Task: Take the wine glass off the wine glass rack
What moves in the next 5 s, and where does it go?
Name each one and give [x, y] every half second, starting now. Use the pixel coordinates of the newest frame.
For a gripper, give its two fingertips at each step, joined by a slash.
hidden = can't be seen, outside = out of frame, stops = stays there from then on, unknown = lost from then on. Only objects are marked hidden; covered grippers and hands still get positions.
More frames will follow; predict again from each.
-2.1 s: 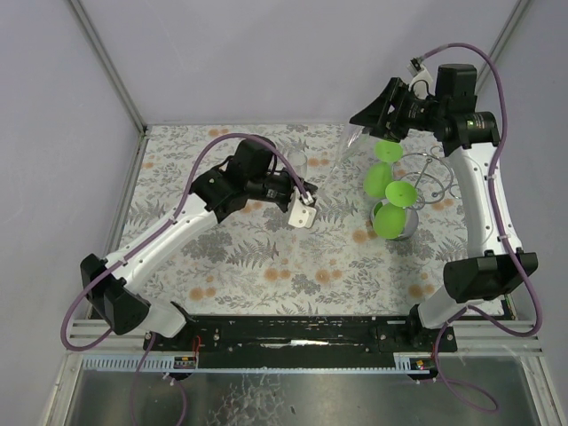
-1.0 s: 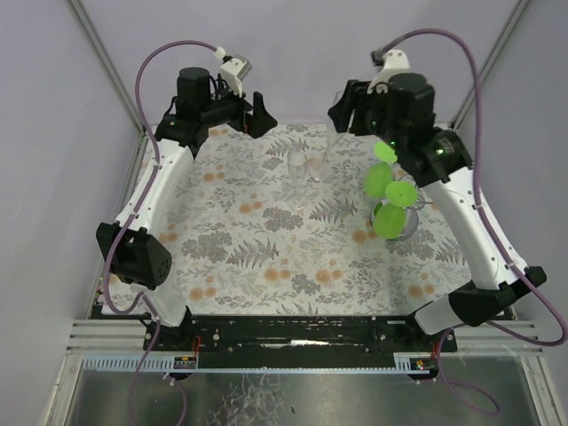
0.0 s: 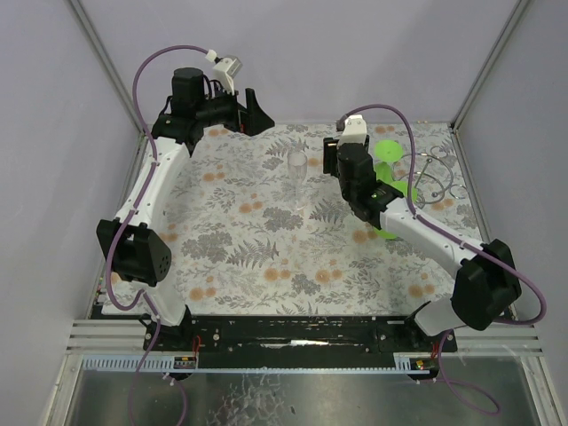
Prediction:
robot's left gripper: [252, 113]/[273, 121] [253, 114]/[274, 122] [253, 116]/[274, 123] [253, 117]/[274, 124] [254, 117]/[274, 125] [255, 118]/[275, 125] [261, 101]/[279, 107] [318, 106]/[330, 103] [359, 128]/[370, 120] [358, 142]/[374, 129] [366, 146]/[383, 132]
robot's right gripper: [331, 151]/[351, 150] [326, 155]/[345, 153] [320, 164]/[339, 162] [319, 167]/[337, 165] [318, 167]/[338, 165] [321, 162]/[343, 160] [337, 100]/[368, 102] [424, 96]/[463, 110] [465, 133]/[504, 153] [463, 138]/[501, 157] [463, 141]/[501, 159]

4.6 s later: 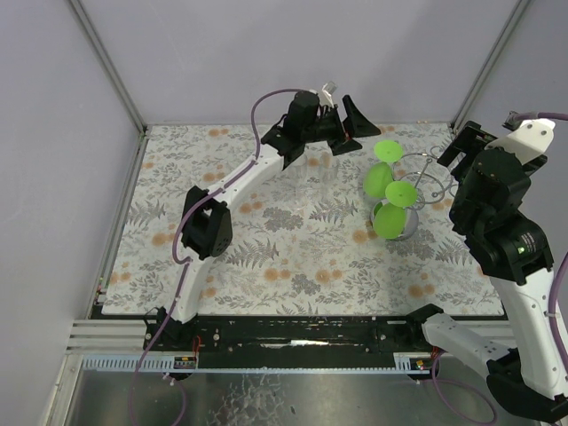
robot's left gripper: [360, 144]/[377, 130] [365, 148]/[382, 133] [365, 150]/[383, 135] [367, 155]/[384, 141] [373, 156]/[383, 147] [374, 159]/[385, 150] [374, 156]/[382, 150] [373, 153]/[378, 149] [375, 151]/[376, 150] stops

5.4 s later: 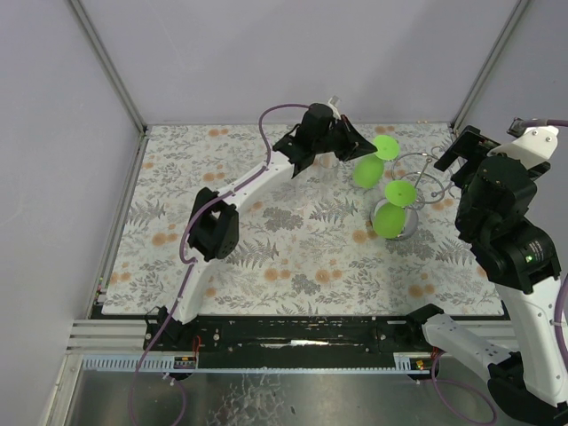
green wine glass: [375, 162] [365, 151] [342, 117] [292, 60] [278, 86] [287, 123] [309, 156] [316, 168] [318, 168] [326, 168] [345, 134]
robot's left gripper: [371, 146]/[371, 146] [365, 139]/[365, 139] [328, 97]/[328, 97] [278, 65]/[278, 65] [266, 115]/[266, 115] [270, 162]/[270, 162] [282, 188]/[282, 188] [287, 194]/[287, 194] [290, 192]/[290, 192] [292, 190]/[291, 191] [270, 126]/[275, 161]
robot's right gripper: [455, 142]/[497, 162] [453, 143]/[494, 162] [431, 128]/[472, 143] [359, 74]/[396, 82] [333, 69]/[366, 75] [323, 100]/[354, 101] [316, 121]/[344, 120] [317, 142]/[345, 140] [315, 151]/[339, 148] [318, 154]/[318, 154] [349, 118]/[349, 118]

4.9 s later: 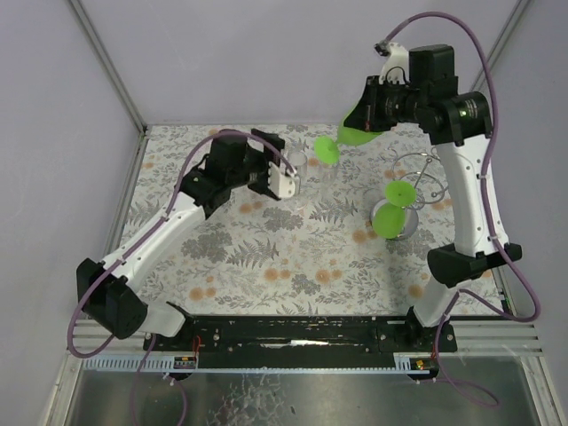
green wine glass: [348, 138] [327, 113] [284, 114] [291, 175] [324, 206] [328, 209] [325, 210] stops
robot's left gripper: [280, 138]/[278, 172] [211, 96]/[243, 111] [198, 126]/[229, 124] [195, 127]/[224, 122] [197, 125]/[226, 120] [199, 125]/[228, 121] [200, 125]/[228, 121] [200, 125]/[228, 121] [201, 125]/[229, 121] stops
robot's right gripper: [345, 123]/[345, 123] [334, 95]/[334, 95] [279, 111]/[279, 111] [281, 173]/[281, 173] [311, 201]/[311, 201] [318, 204]/[318, 204] [315, 204]/[315, 204] [313, 206]/[313, 206] [305, 205]/[319, 202] [310, 152]/[330, 151] [421, 116]/[446, 126]

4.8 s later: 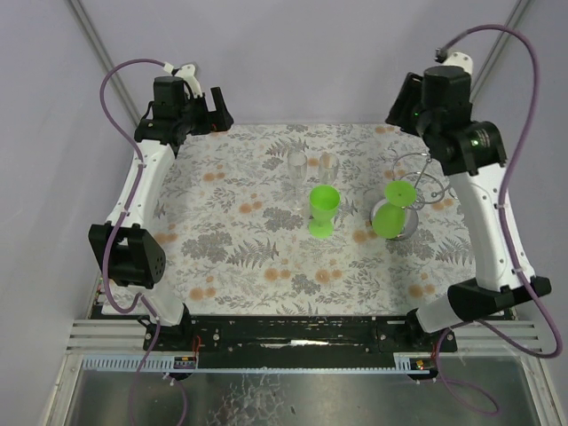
robot's left gripper: [203, 123]/[231, 119] [219, 121]/[246, 119] [280, 118]/[304, 123] [294, 128]/[315, 130] [318, 148]/[336, 147] [358, 188]/[373, 179] [367, 192]/[381, 182] [376, 193]/[387, 185] [379, 191]/[389, 184] [383, 193]/[392, 187] [385, 193]/[392, 189]
robot's right gripper: [392, 110]/[414, 117] [457, 165]/[481, 181] [425, 204]/[440, 219] [415, 207]/[422, 218] [416, 197]/[426, 213] [422, 192]/[434, 210] [425, 189]/[438, 208] [428, 193]/[440, 211] [428, 194]/[441, 212] [431, 196]/[443, 214] [432, 198]/[444, 216]

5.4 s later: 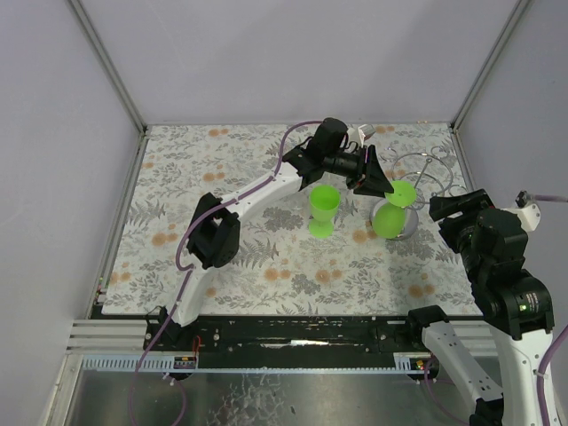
green wine glass: [393, 211] [393, 209] [393, 208] [393, 211] [392, 210] [391, 212] [389, 217] [382, 215] [350, 168] [288, 75] [254, 74]
robot's left gripper: [386, 193]/[392, 189] [390, 192]/[390, 192] [390, 191]/[390, 191] [389, 194]/[389, 194] [386, 193]/[386, 193] [385, 193]/[385, 193] [382, 198]/[382, 198] [375, 204]/[375, 204] [356, 173]/[356, 173] [260, 65]/[260, 65] [258, 109]/[258, 109]
robot's right gripper: [433, 197]/[446, 216] [433, 198]/[446, 217] [434, 199]/[446, 218] [434, 199]/[446, 218] [434, 199]/[446, 218] [434, 199]/[447, 218] [435, 199]/[448, 218] [435, 199]/[449, 218] [428, 189]/[443, 208] [383, 129]/[400, 144] [349, 111]/[365, 121]

